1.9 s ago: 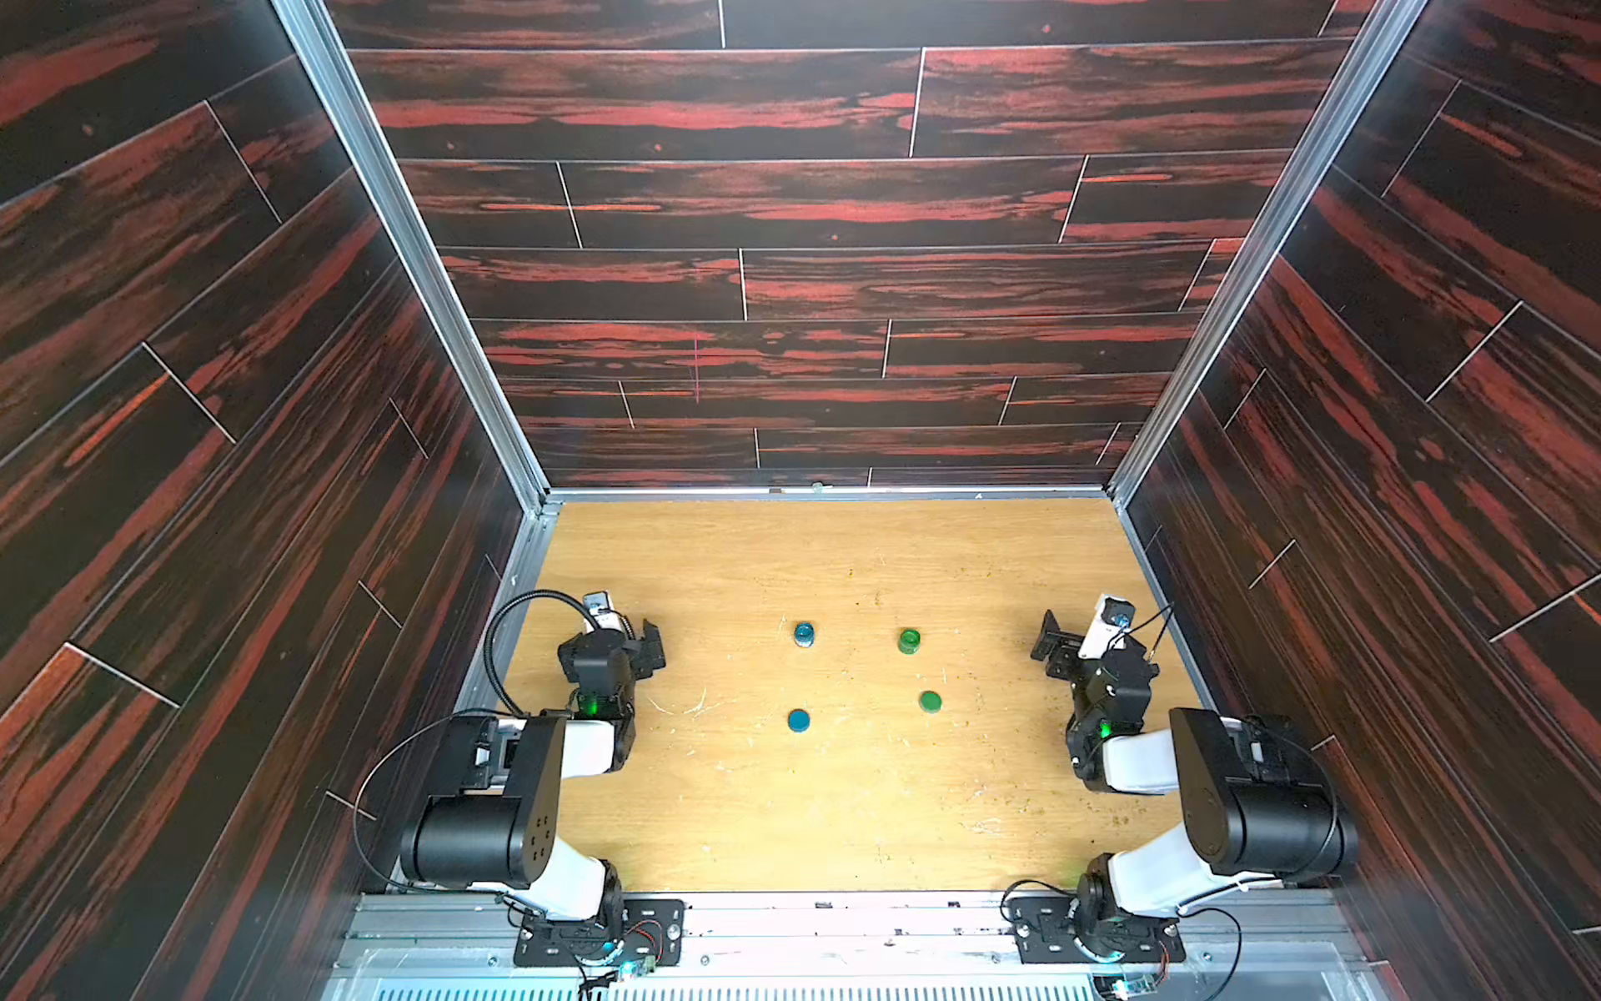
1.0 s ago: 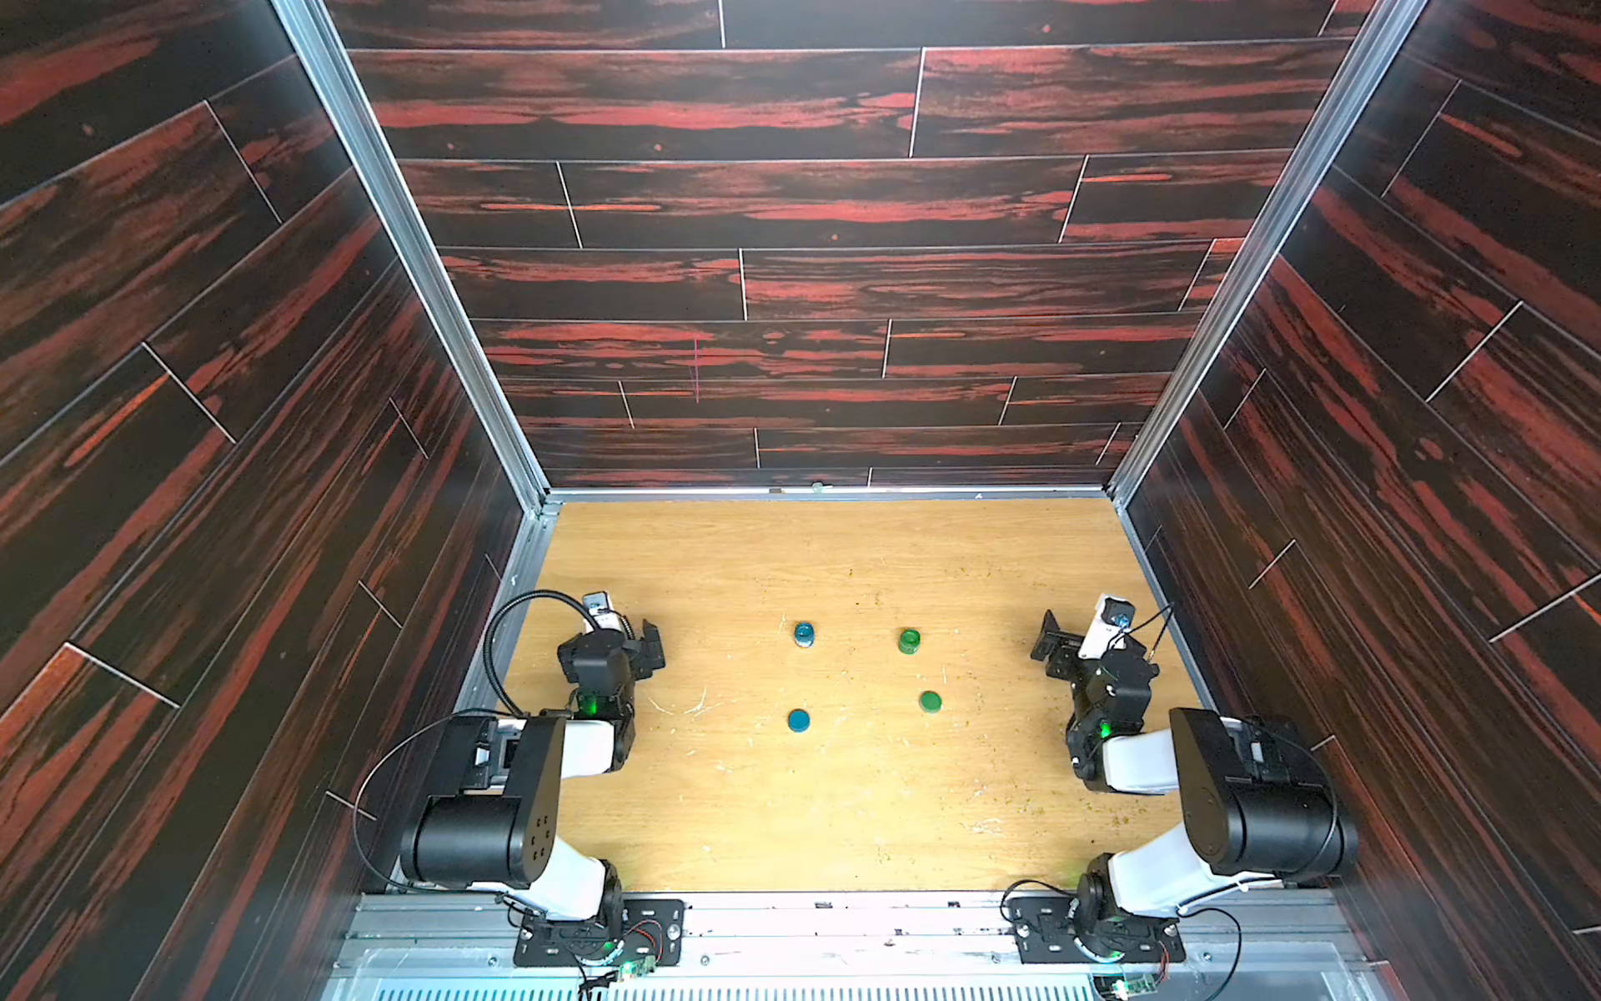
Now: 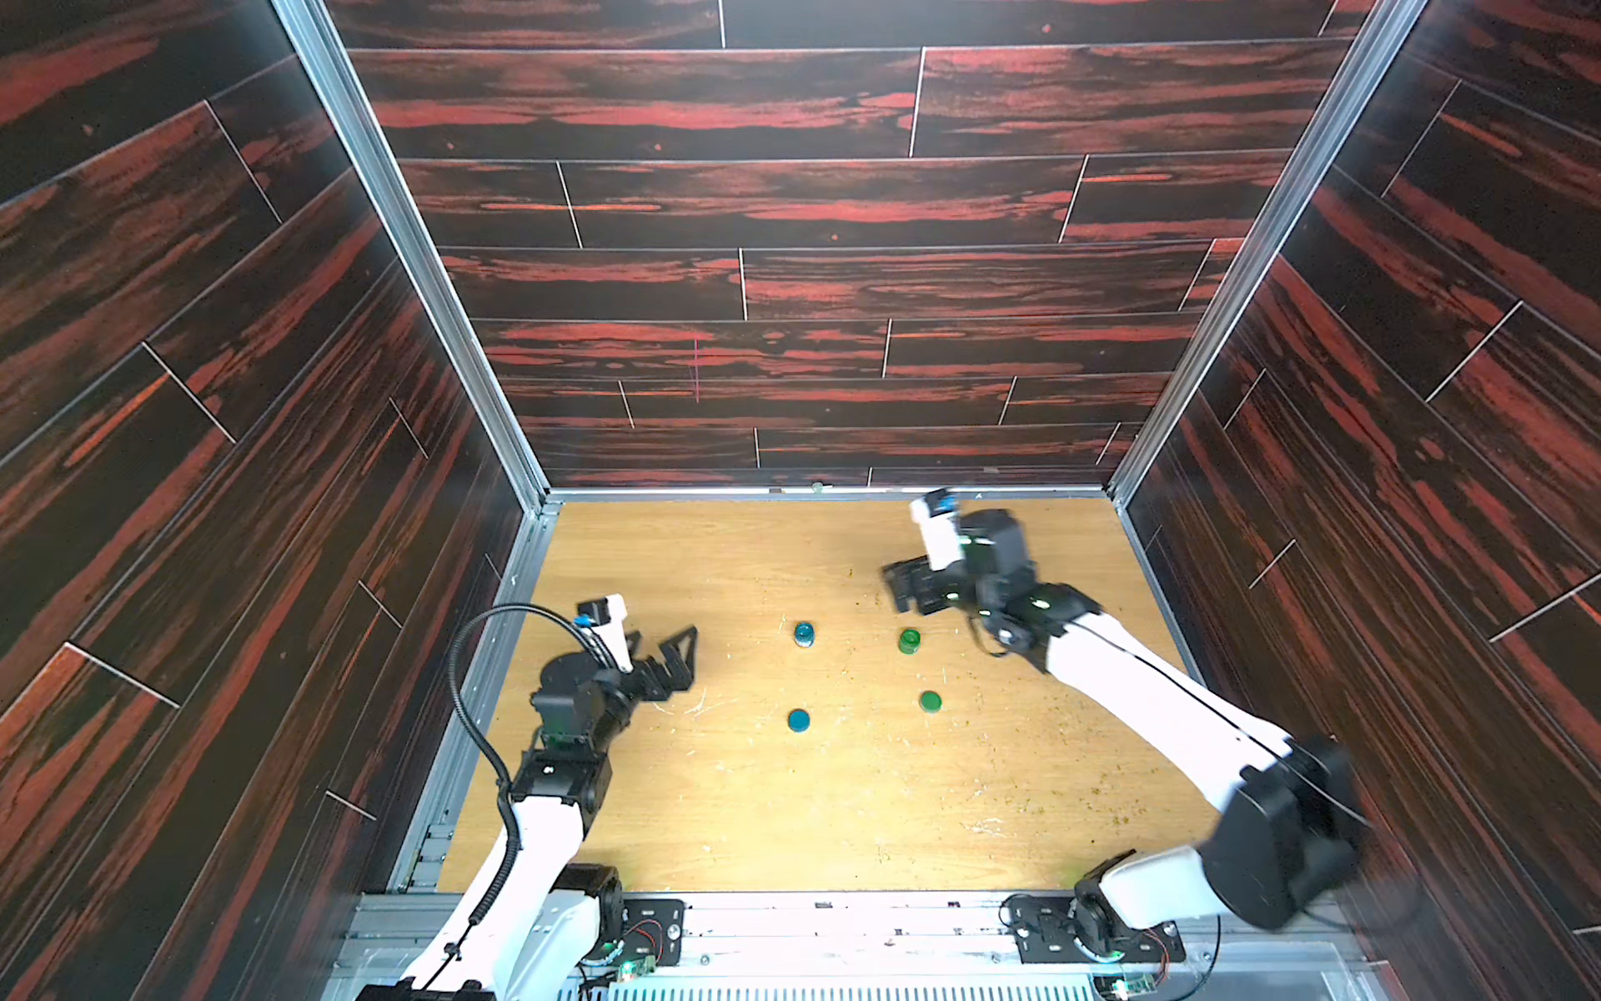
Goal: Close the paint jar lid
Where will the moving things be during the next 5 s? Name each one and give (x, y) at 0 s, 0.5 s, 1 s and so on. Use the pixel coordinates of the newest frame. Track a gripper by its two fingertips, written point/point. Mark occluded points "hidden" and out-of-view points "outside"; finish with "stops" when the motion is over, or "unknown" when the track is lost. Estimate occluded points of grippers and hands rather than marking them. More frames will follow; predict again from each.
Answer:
robot's left gripper: (641, 634)/(694, 630) (673, 637)/(728, 647) (672, 637)/(728, 649) (674, 642)/(728, 654) (674, 643)/(729, 655) (676, 644)/(730, 655) (676, 644)/(730, 655) (676, 646)/(731, 657) (676, 638)/(731, 649) (749, 640)/(799, 674) (767, 626)/(816, 669)
robot's right gripper: (884, 571)/(937, 555) (801, 619)/(849, 602) (778, 632)/(818, 616) (786, 637)/(817, 624) (792, 632)/(816, 623) (797, 643)/(817, 636) (794, 637)/(817, 629) (797, 640)/(816, 633) (800, 639)/(817, 634) (818, 603)/(836, 597) (816, 629)/(834, 622)

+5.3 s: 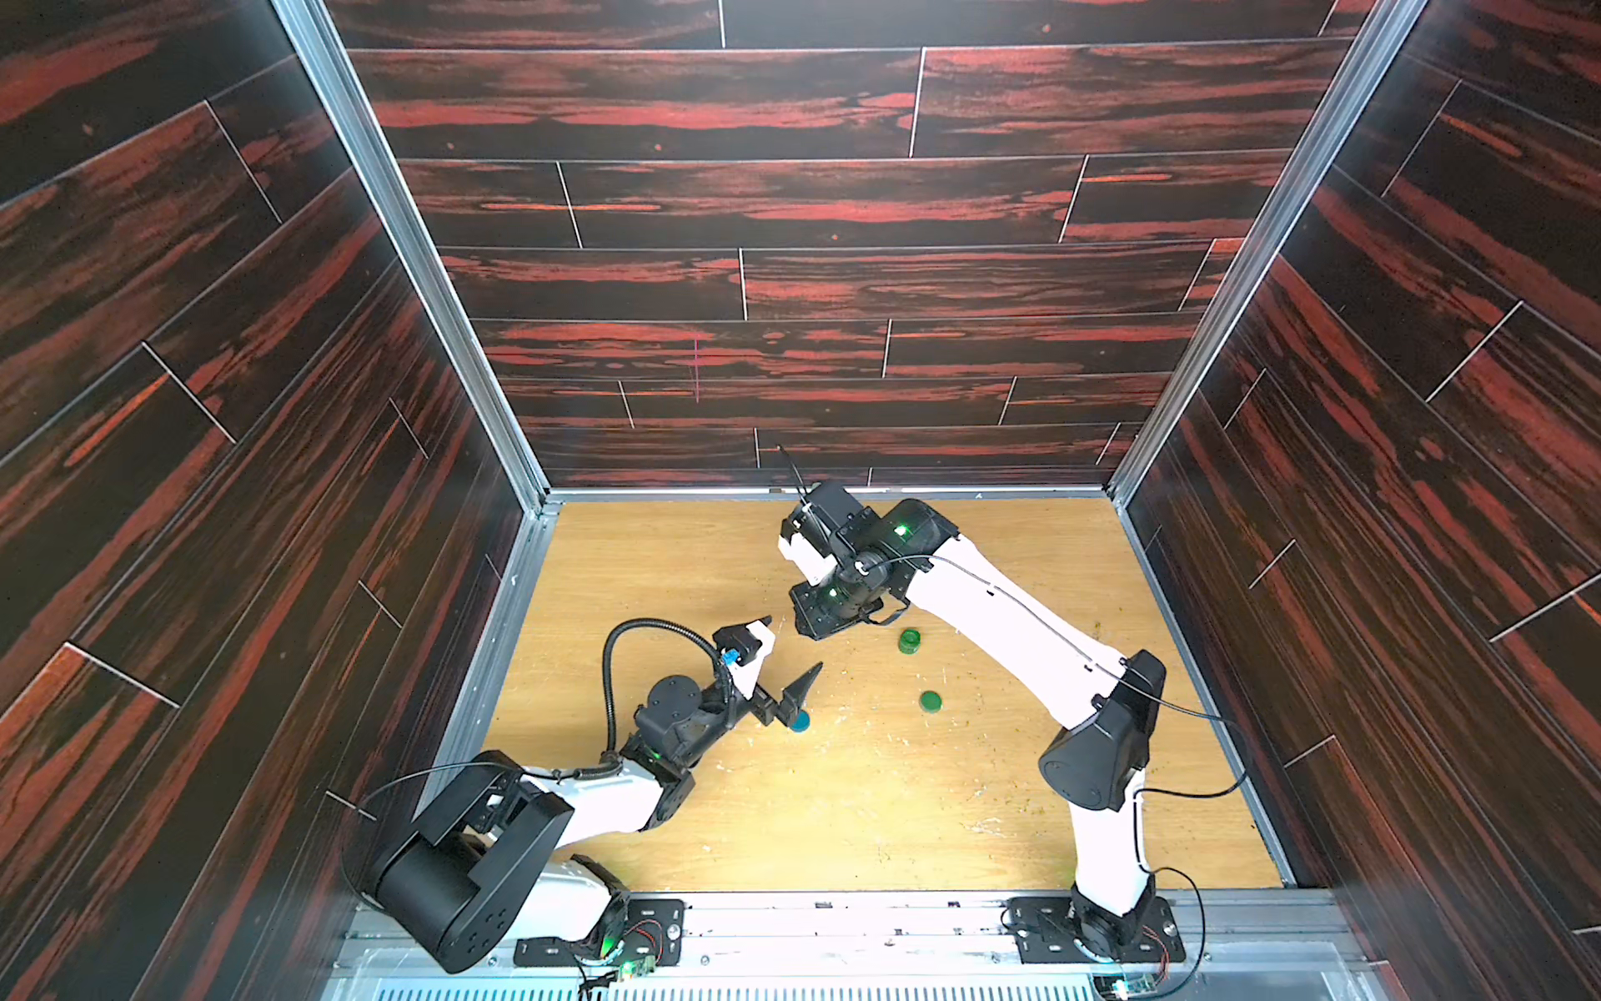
blue paint jar: hidden hidden hidden hidden hidden hidden hidden hidden (788, 646) (766, 641) (730, 634)
robot's left gripper: (771, 620)/(819, 664) (778, 619)/(815, 650) (784, 622)/(813, 648) (790, 629)/(813, 650) (791, 633)/(811, 652) (791, 632)/(811, 650) (793, 632)/(810, 648) (793, 632)/(809, 647) (791, 633)/(807, 648) (764, 633)/(781, 647) (729, 626)/(747, 637)
robot's right gripper: (801, 628)/(819, 621) (793, 638)/(812, 630) (788, 639)/(806, 631) (786, 644)/(805, 636) (787, 646)/(805, 638) (785, 647)/(803, 639) (785, 648)/(803, 640) (781, 646)/(805, 636) (777, 617)/(819, 597) (832, 643)/(890, 617) (803, 687)/(854, 667)

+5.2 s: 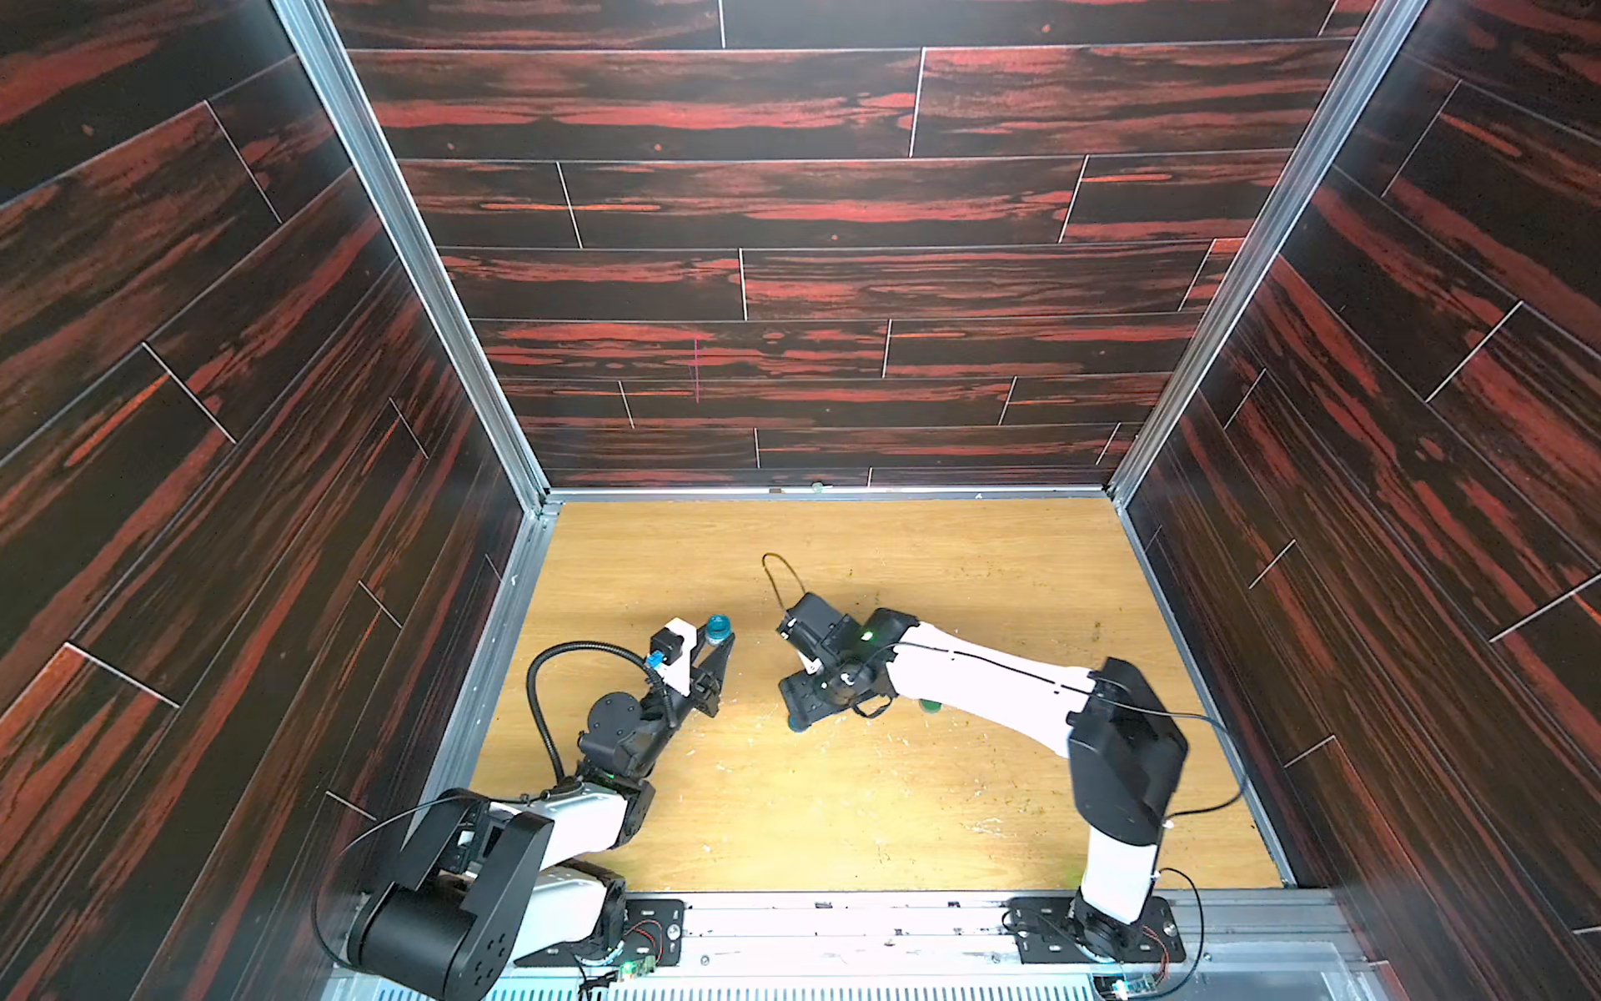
blue paint jar: (715, 631) (705, 633) (705, 633) (705, 633) (705, 635) (710, 637) (748, 647) (793, 666) (809, 683) stops
robot's left gripper: (713, 626)/(732, 635) (702, 628)/(721, 637) (701, 628)/(720, 637) (701, 629)/(721, 638) (702, 630)/(721, 639) (704, 632)/(723, 641) (732, 632)/(749, 645) (798, 665)/(812, 682) (811, 678)/(824, 696) stops
robot's right gripper: (793, 708)/(838, 689) (783, 721)/(819, 705) (784, 725)/(814, 713) (787, 728)/(813, 717) (786, 724)/(809, 714) (789, 723)/(808, 715) (812, 673)/(831, 665) (827, 674)/(845, 664) (816, 672)/(834, 662) stops

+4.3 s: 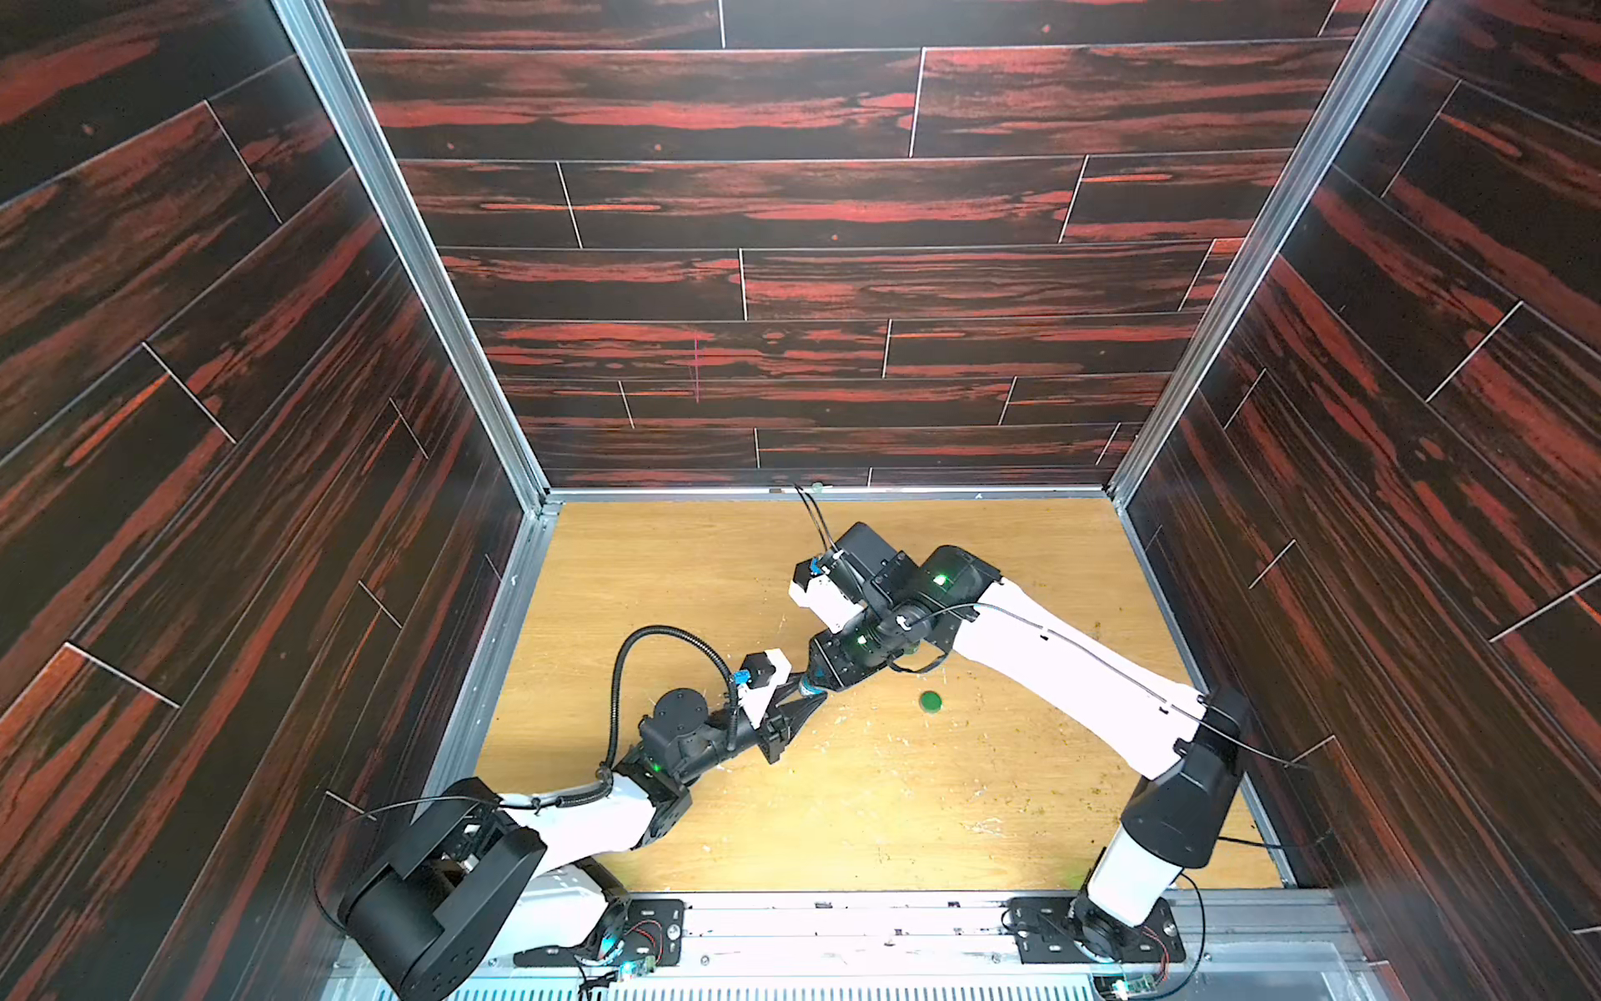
robot's right gripper: (812, 678)/(829, 669) (809, 678)/(826, 668) (807, 678)/(825, 669) (802, 681)/(827, 669) (794, 680)/(831, 663) (809, 649)/(853, 634) (808, 667)/(851, 654) (806, 658)/(849, 645) (799, 682)/(843, 666) (793, 676)/(836, 660) (813, 651)/(857, 637)

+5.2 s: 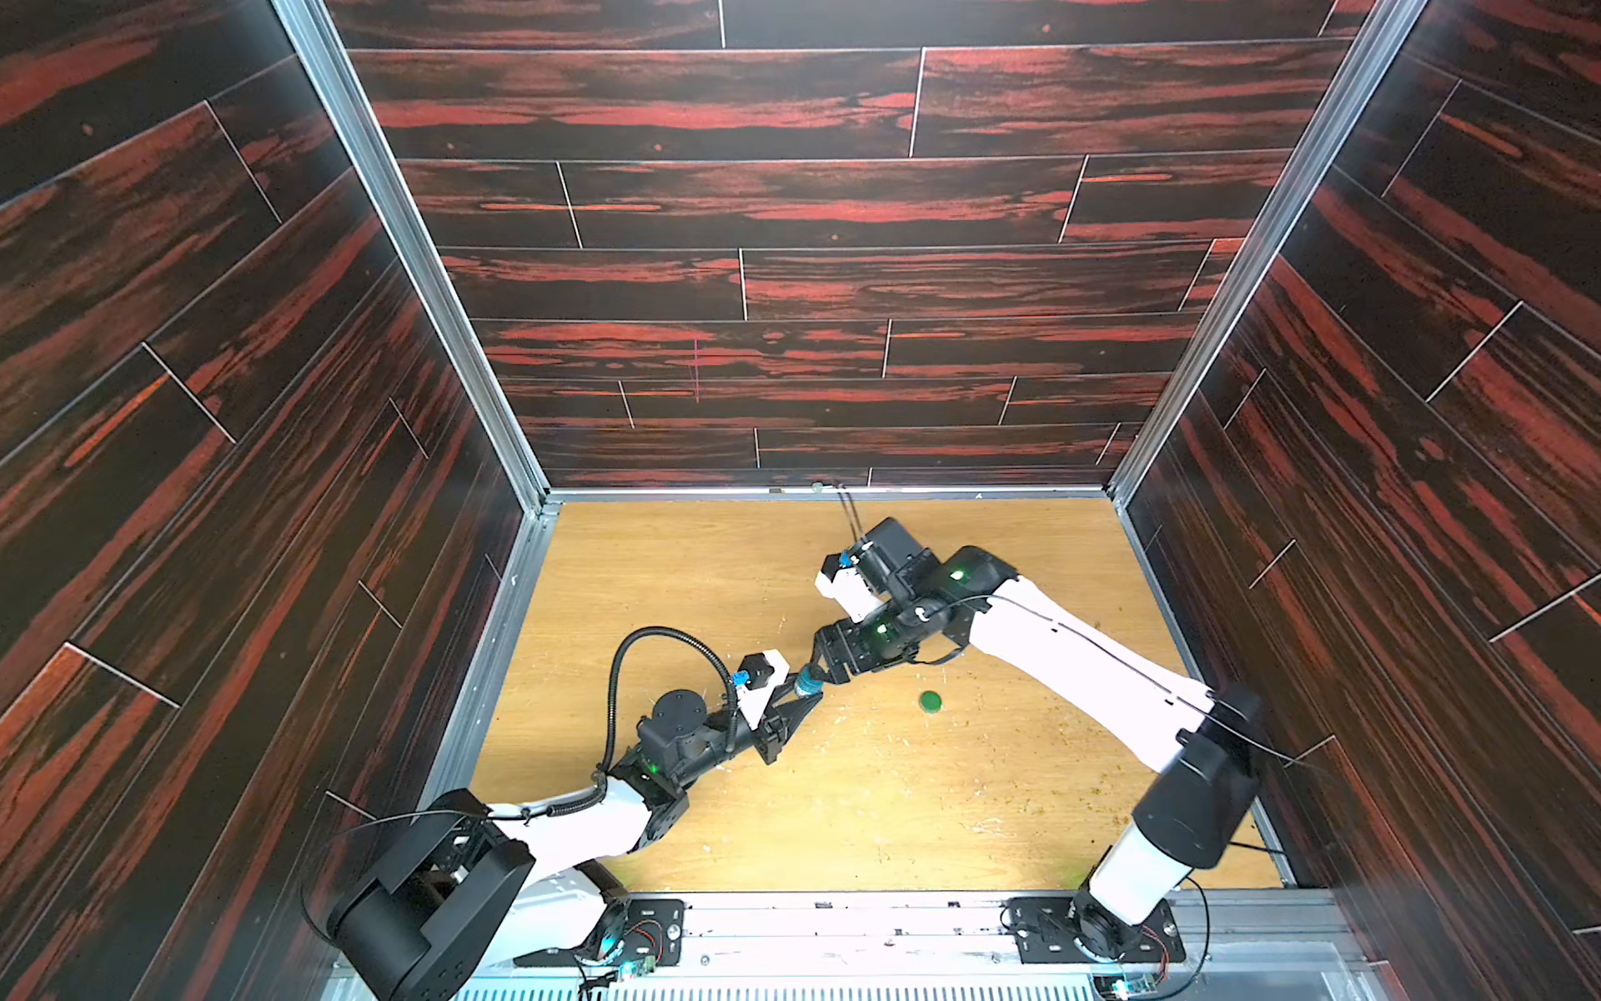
robot's right gripper: (812, 674)/(855, 660) (804, 680)/(847, 665) (813, 654)/(856, 641) (798, 675)/(840, 664) (808, 653)/(850, 641) (821, 666)/(860, 629) (822, 670)/(854, 610) (807, 641)/(850, 628) (801, 665)/(839, 661) (795, 671)/(825, 669) (799, 674)/(819, 672)

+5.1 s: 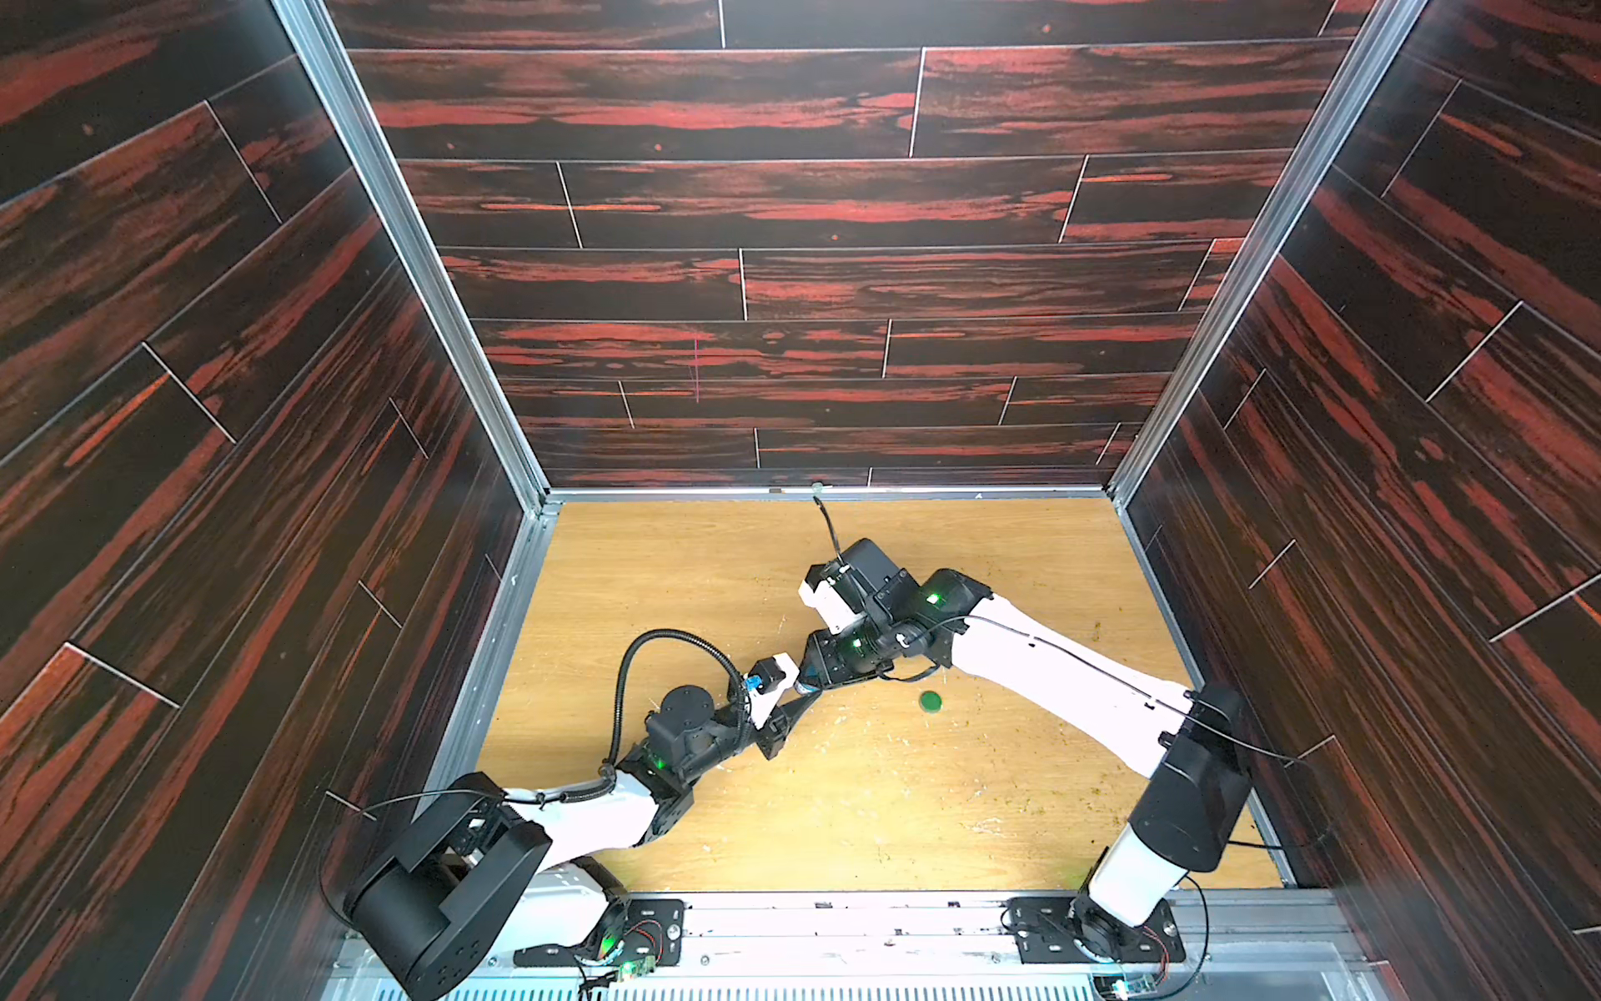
robot's right gripper: (800, 678)/(819, 674) (806, 699)/(820, 686) (807, 702)/(817, 687) (796, 689)/(814, 682) (786, 687)/(815, 683) (788, 655)/(841, 646) (837, 643)/(879, 600) (835, 713)/(837, 652) (822, 712)/(817, 666) stops

